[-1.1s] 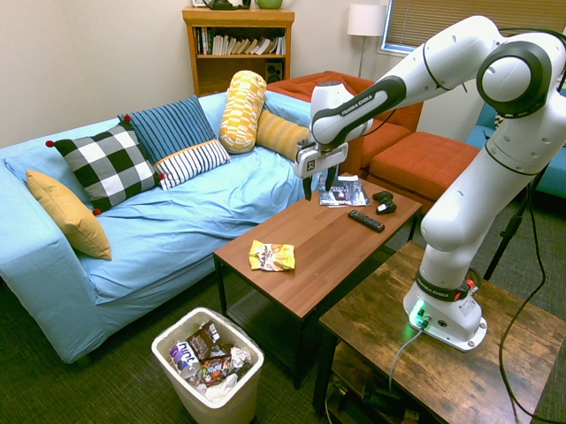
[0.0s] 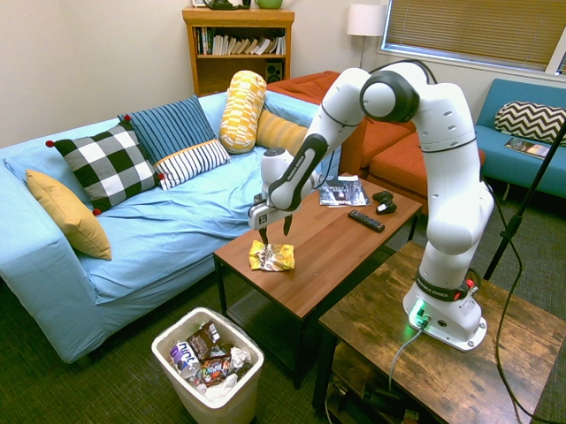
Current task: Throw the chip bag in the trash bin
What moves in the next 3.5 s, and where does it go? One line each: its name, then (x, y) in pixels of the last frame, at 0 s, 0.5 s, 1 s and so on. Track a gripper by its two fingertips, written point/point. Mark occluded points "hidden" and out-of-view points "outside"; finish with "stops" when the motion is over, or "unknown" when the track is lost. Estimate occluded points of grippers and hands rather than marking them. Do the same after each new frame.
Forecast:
yellow chip bag: (272, 256) (271, 256) (271, 257) (271, 257) (271, 249) (261, 266) (240, 309) (229, 332)
robot gripper: (266, 245)/(286, 236) (265, 250)/(282, 242) (264, 256)/(279, 248) (264, 261)/(276, 253) (266, 251)/(272, 246) (254, 269)/(258, 266) (226, 318)/(230, 315) (211, 344)/(215, 341)

